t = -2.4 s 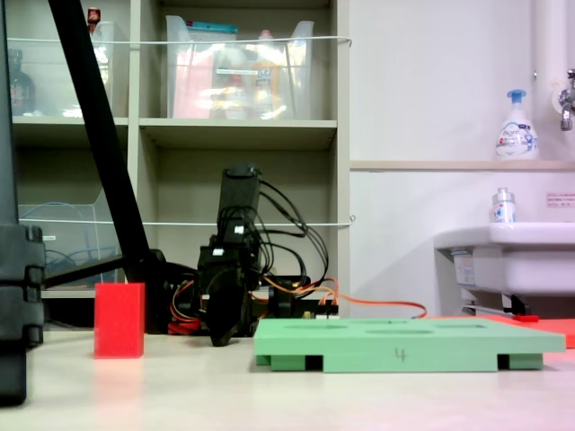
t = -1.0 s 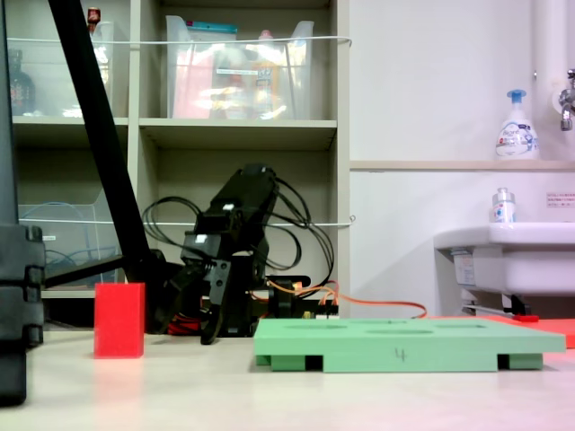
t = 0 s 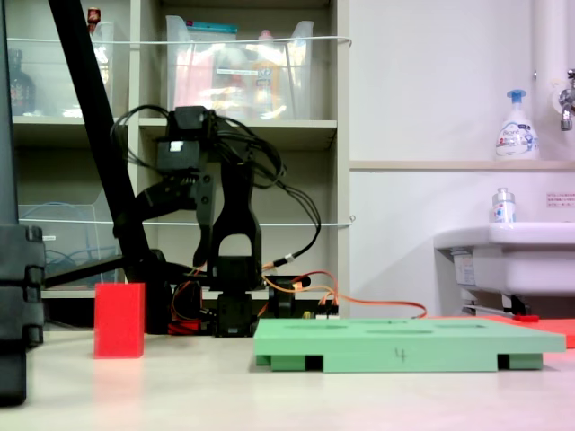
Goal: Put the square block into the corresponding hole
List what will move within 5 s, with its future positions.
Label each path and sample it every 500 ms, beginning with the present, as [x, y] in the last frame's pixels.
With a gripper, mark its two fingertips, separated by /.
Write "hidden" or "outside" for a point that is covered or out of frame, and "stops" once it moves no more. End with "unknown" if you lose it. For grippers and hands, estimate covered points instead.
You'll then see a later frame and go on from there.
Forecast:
red square block: [119, 321] [120, 321] [120, 321] [123, 321] [138, 319] [140, 317] [172, 292] [212, 262] [301, 264] [403, 275] [437, 280]
gripper: [185, 259]/[205, 255] [177, 275]/[195, 281] [175, 282]/[190, 293] [174, 291]/[189, 305] [173, 311]/[181, 321] [174, 307]/[180, 317] [180, 295]/[186, 306] [199, 265]/[220, 265] [300, 258]/[347, 256] [369, 284]/[415, 282] [385, 293]/[428, 291]

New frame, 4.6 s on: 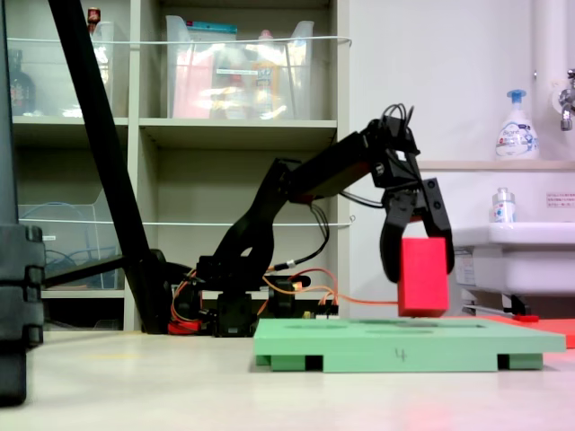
red square block: [423, 277] [441, 280] [454, 285] [460, 289] [462, 311] [463, 321] stops
gripper: [371, 285]/[417, 283] [389, 295]/[432, 293] [401, 300]/[444, 296] [408, 305]/[451, 301] [407, 328]/[451, 325] [382, 329]/[465, 320] [328, 217]/[419, 194] [226, 178]/[261, 120] [225, 271]/[236, 228] [242, 378]/[246, 341] [241, 383]/[242, 352]

